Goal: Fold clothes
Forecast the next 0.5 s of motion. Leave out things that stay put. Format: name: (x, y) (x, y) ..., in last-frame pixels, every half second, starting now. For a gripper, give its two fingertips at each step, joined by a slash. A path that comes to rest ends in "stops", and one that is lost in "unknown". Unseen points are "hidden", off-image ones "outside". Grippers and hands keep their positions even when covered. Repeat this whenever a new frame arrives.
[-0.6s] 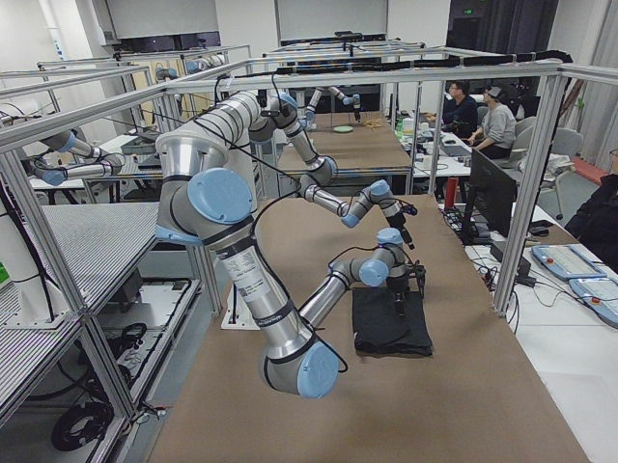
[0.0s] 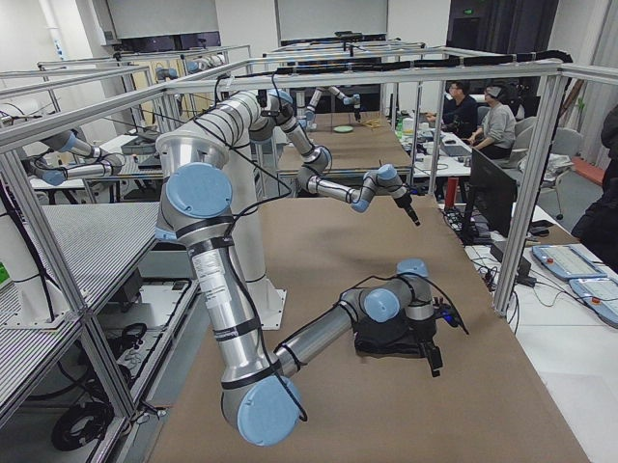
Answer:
left gripper: (419, 224)/(417, 226) (407, 204)/(404, 205)
right gripper: (436, 375)/(440, 366) (454, 445)/(459, 431)

